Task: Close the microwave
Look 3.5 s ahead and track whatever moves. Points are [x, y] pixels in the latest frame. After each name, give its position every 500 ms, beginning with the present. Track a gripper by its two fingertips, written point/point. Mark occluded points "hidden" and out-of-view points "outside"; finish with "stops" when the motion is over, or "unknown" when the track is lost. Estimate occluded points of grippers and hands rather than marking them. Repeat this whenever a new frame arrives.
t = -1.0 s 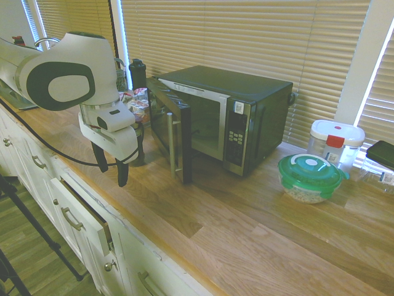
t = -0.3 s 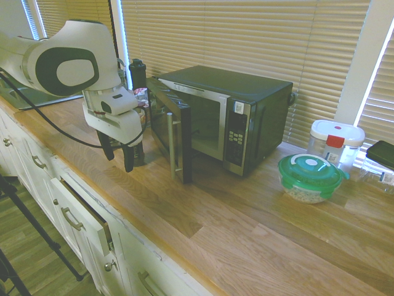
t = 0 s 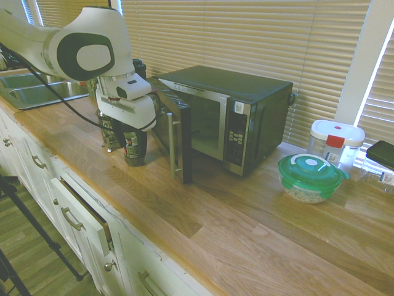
black microwave door: [167, 126] [168, 126] [179, 124] [184, 122] stops
robot gripper: [122, 146]/[142, 157] [140, 120]/[160, 129] [164, 113]/[183, 120] [171, 102]/[193, 110] [175, 102]/[196, 110] [175, 100]/[197, 109] [170, 108]/[193, 117] [160, 125]/[186, 136]

